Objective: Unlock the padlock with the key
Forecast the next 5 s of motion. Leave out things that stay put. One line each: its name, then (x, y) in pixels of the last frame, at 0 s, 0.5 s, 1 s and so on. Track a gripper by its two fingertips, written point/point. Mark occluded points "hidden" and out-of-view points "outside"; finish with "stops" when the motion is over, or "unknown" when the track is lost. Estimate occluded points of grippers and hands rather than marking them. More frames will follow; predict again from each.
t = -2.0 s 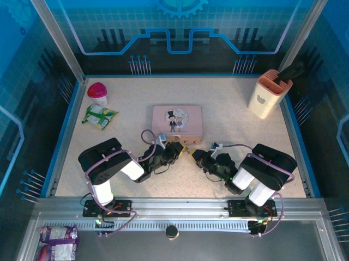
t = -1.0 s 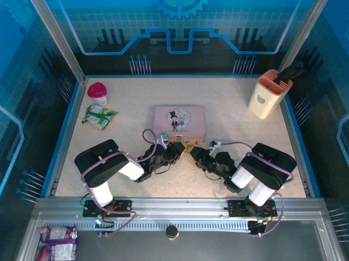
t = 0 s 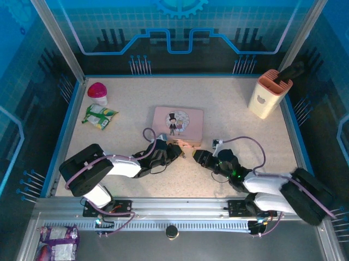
robot's left gripper: (180, 150)/(181, 150) (179, 150)/(180, 149) (179, 150)/(180, 149) (179, 150)/(180, 149) (179, 150)/(180, 149) (179, 150)/(180, 149) (178, 150)/(179, 149) (177, 149)/(178, 148) (176, 151)/(179, 148) (167, 145)/(173, 140) (144, 135)/(154, 132)
robot's right gripper: (194, 152)/(197, 154) (194, 162)/(199, 159) (180, 167)/(184, 162) (182, 160)/(185, 156) (183, 158)/(186, 155) (183, 157)/(184, 155) (183, 156)/(183, 155) (182, 156)/(182, 156) (182, 158)/(182, 158) stops

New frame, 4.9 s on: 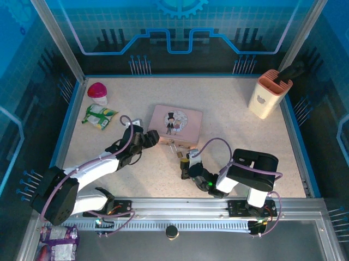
pink tin box: (175, 126) (175, 126) (175, 125) (176, 125) (177, 125) (179, 125) (180, 126) (181, 127) (183, 125) (184, 124) (186, 124)
brass padlock: (177, 151) (176, 151) (176, 151) (177, 151) (177, 151) (178, 151) (180, 152) (183, 151) (185, 149) (187, 147) (188, 145)
robot's left gripper: (146, 137)/(156, 134) (145, 129)/(155, 127) (149, 126)/(159, 125) (150, 128)/(160, 127) (152, 129)/(161, 128) (153, 130)/(162, 128) (153, 133)/(163, 131) (156, 137)/(165, 135) (159, 140)/(168, 137) stops
robot's right gripper: (183, 160)/(183, 160) (178, 159)/(185, 156) (179, 153)/(186, 150) (178, 151)/(183, 149) (176, 150)/(181, 148) (176, 148)/(179, 147) (179, 148)/(179, 148) (183, 148)/(184, 148) (187, 145)/(187, 145) (189, 143)/(190, 143) (192, 142)/(192, 143)

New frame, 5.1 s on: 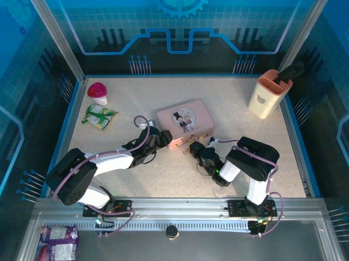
pink tin box: (186, 124) (187, 123) (187, 123) (187, 123) (187, 121) (187, 120) (189, 117) (190, 114) stops
brass padlock: (188, 145) (189, 145) (190, 145) (190, 143) (192, 139) (198, 135) (203, 134) (198, 141) (192, 150) (185, 159) (179, 167)
small metal key: (184, 153) (185, 153) (185, 153) (185, 151) (187, 145) (192, 141) (197, 140) (195, 148) (192, 159) (187, 168) (183, 176)
robot's left gripper: (160, 138)/(169, 134) (161, 138)/(169, 134) (161, 138)/(169, 134) (161, 138)/(169, 134) (164, 136)/(171, 132) (166, 132)/(174, 128) (166, 127)/(174, 123) (166, 112)/(176, 110) (147, 119)/(159, 118) (133, 138)/(146, 137) (132, 140)/(145, 139)
robot's right gripper: (193, 142)/(193, 142) (194, 142)/(195, 143) (195, 142)/(195, 142) (196, 141)/(196, 141) (198, 136)/(198, 136) (203, 133)/(203, 133) (209, 132)/(209, 132) (205, 134)/(205, 134) (195, 148)/(195, 148) (189, 161)/(189, 161) (178, 164)/(178, 164)

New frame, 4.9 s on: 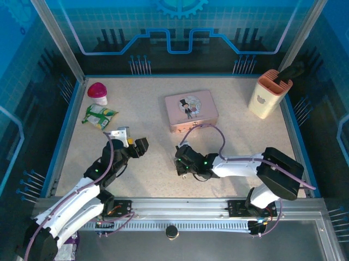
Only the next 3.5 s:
robot's left gripper: (132, 139)/(145, 138) (129, 140)/(143, 138) (119, 132)/(139, 129) (109, 128)/(129, 125) (107, 123)/(126, 122) (110, 121)/(129, 120) stops
robot's right gripper: (179, 163)/(180, 163) (175, 163)/(183, 161) (193, 143)/(205, 140) (217, 131)/(235, 128) (230, 132)/(249, 130) (230, 124)/(248, 123) stops

